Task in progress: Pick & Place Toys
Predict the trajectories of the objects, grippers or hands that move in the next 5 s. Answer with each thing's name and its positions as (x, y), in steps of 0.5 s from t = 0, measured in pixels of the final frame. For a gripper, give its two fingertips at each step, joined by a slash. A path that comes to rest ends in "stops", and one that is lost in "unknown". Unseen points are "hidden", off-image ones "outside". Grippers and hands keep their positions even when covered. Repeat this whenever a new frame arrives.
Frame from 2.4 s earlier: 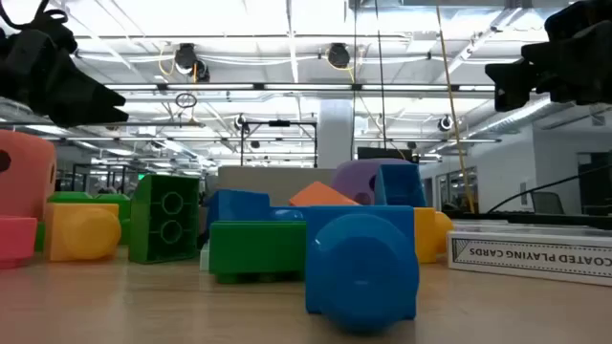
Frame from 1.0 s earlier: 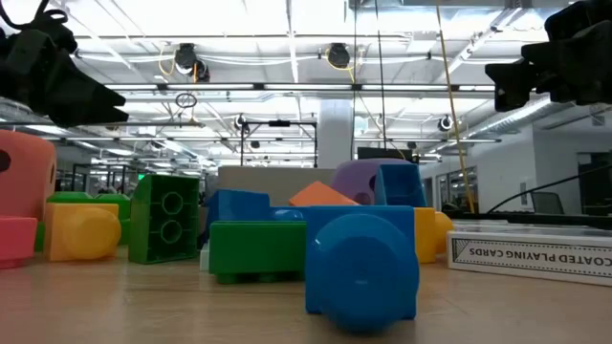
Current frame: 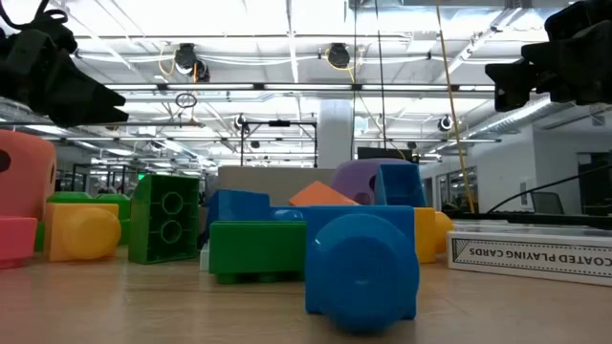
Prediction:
white playing card box: (480, 228) (480, 228) (480, 228) (480, 228) (480, 228) (480, 228) (480, 228) (483, 227) (402, 97) (382, 123) (362, 148)
robot's right gripper: (520, 81)/(489, 96) (520, 81)/(489, 95) (497, 37)/(476, 58) (481, 35)/(462, 62) outside/(399, 26) (509, 188)/(439, 177) (509, 237)/(440, 225) (503, 223)/(455, 218) (404, 93)/(391, 99) (357, 132)/(372, 139) (353, 152)/(373, 161)

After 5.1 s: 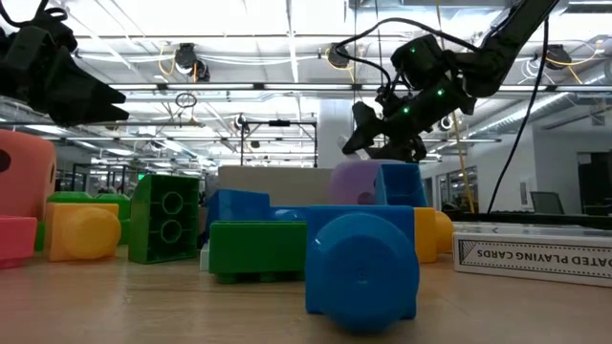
white playing card box: (518, 236) (518, 236) (518, 236) (518, 236) (518, 236) (491, 230) (482, 228) (482, 228) (482, 228) (475, 228) (475, 228)
robot's right gripper: (351, 148)/(371, 159) (349, 144)/(369, 153) (333, 103)/(345, 121) (455, 98)/(428, 126) (578, 176)/(506, 215) (500, 192)/(473, 197) (490, 204)/(478, 192) (491, 201)/(481, 196) (488, 208)/(480, 207) (483, 214)/(469, 211) (434, 175)/(424, 179)

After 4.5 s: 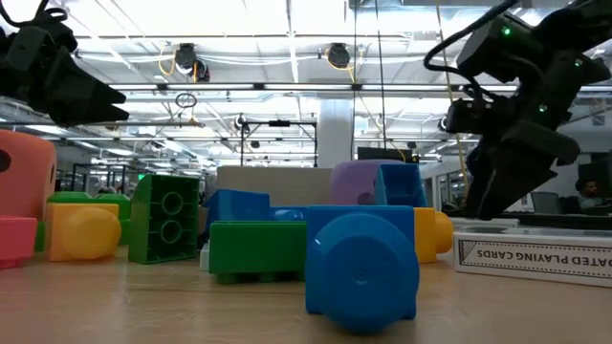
white playing card box: (475, 228) (475, 228) (475, 228) (475, 228) (475, 228) (475, 228) (475, 228) (457, 202) (412, 138) (376, 70) (351, 37)
robot's right gripper: (483, 214)/(469, 211) (434, 175)/(424, 179) (434, 116)/(410, 149) (433, 48)/(399, 98) (454, 152)/(435, 163) (483, 208)/(475, 206) (489, 226)/(481, 221) (488, 228)/(481, 224) (437, 143)/(432, 154) (384, 45)/(377, 72) (369, 40)/(357, 71)

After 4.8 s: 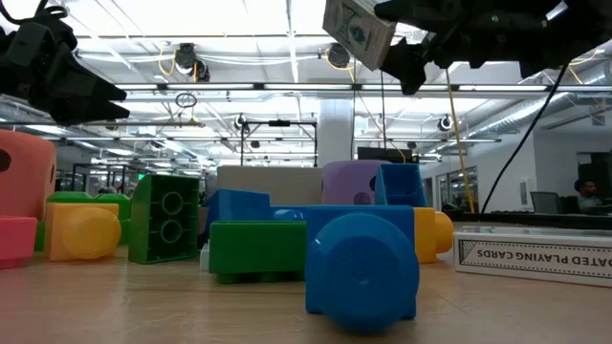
white playing card box: (359, 28) (339, 50) (328, 70) (327, 86) (326, 103) hidden hidden hidden hidden hidden hidden
robot's right gripper: (376, 16)/(363, 50) (356, 42)/(347, 71) (338, 71)/(338, 95) (320, 58)/(330, 81) (325, 89)/(342, 103) (345, 168)/(365, 174) (348, 181)/(368, 184) (347, 183)/(372, 186) (336, 154)/(357, 162) (331, 73)/(331, 94) outside/(395, 61)

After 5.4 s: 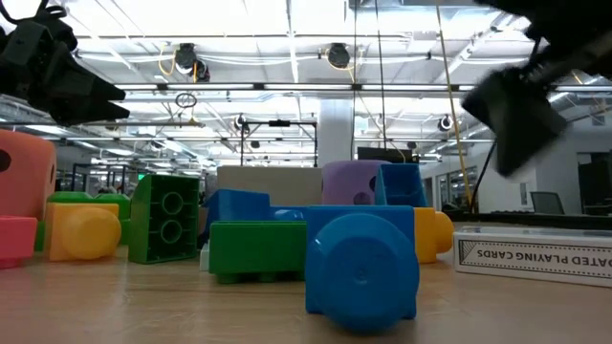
white playing card box: (538, 256) (536, 252) (536, 238) (536, 238) (527, 227) (479, 170) (458, 141) (450, 137) stops
robot's right gripper: outside/(501, 157) (610, 199)/(532, 219) (491, 182)/(468, 180) (512, 209)/(494, 206) (544, 263)/(520, 251) (483, 172)/(468, 181) (445, 124)/(428, 141) stops

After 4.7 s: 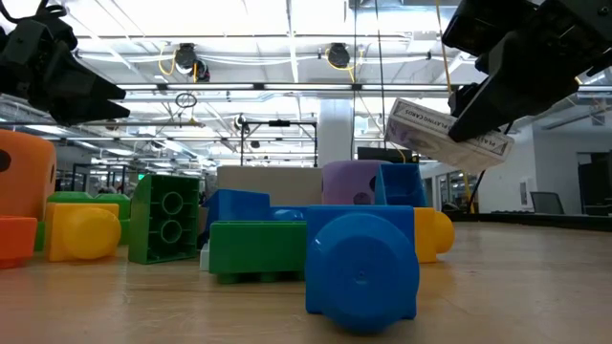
white playing card box: (449, 136) (448, 136) (448, 136) (396, 134) (327, 126) hidden hidden hidden hidden hidden hidden
robot's right gripper: (444, 128)/(428, 143) (444, 127)/(428, 143) (443, 127)/(427, 143) (393, 128)/(384, 141) (326, 118)/(335, 133) (349, 164)/(365, 170) (346, 171)/(363, 176) (344, 151)/(359, 159) (339, 123)/(332, 132) (349, 170)/(341, 153) (360, 195)/(352, 177)

